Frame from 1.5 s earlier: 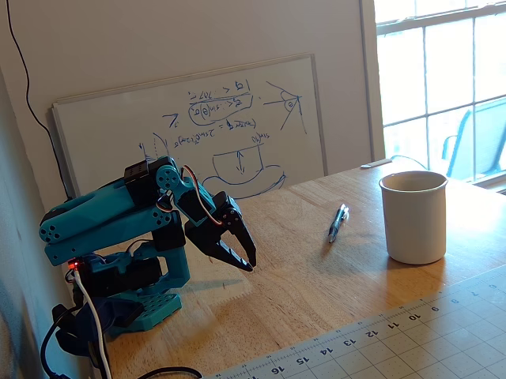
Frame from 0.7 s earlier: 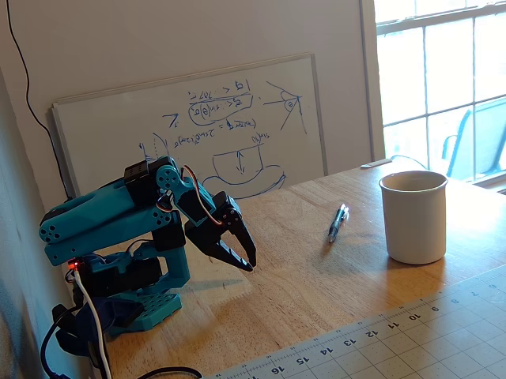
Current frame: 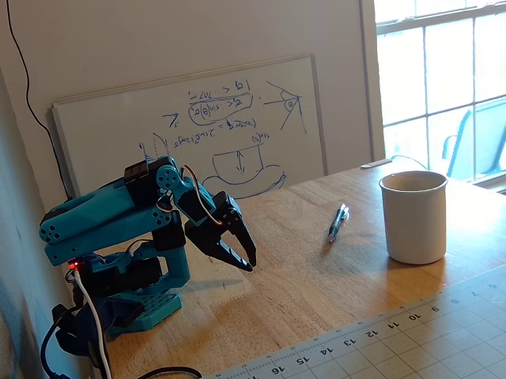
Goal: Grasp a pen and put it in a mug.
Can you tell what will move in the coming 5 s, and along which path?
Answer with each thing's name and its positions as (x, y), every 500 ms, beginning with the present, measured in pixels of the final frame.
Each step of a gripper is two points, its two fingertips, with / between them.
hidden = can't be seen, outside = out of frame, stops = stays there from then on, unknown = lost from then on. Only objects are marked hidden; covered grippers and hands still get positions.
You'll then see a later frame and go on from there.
blue and silver pen: (338, 223) (338, 223) (338, 223) (338, 223) (338, 223) (338, 223) (338, 223) (329, 222) (328, 222) (318, 182) (336, 134)
gripper: (254, 269)/(254, 269) (254, 263)/(254, 263) (259, 210)/(262, 209) (296, 189)/(305, 188) (323, 187)/(334, 186) (334, 203)/(355, 204) (335, 219)/(356, 221) (337, 220)/(344, 221) (337, 219)/(343, 219) (329, 177)/(335, 176) (350, 120)/(356, 119)

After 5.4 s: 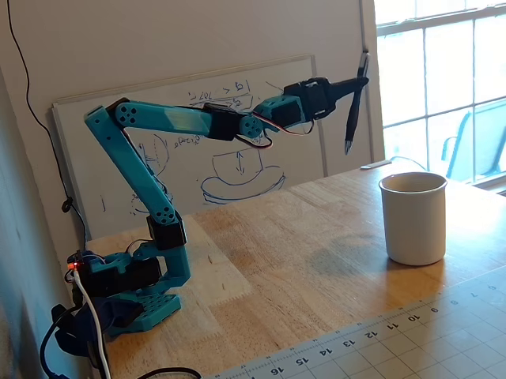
blue and silver pen: (357, 102) (364, 88) (383, 111) (402, 133) (421, 155) (425, 178) (426, 193) stops
gripper: (363, 78)/(367, 77) (370, 66)/(375, 67) (398, 84)/(403, 85) (424, 108)/(428, 110) (426, 117)/(433, 120) (410, 92)/(423, 95) (355, 111)/(365, 103) (293, 187)/(307, 175) (258, 217)/(266, 209) (253, 242)/(259, 235) (249, 259)/(256, 252)

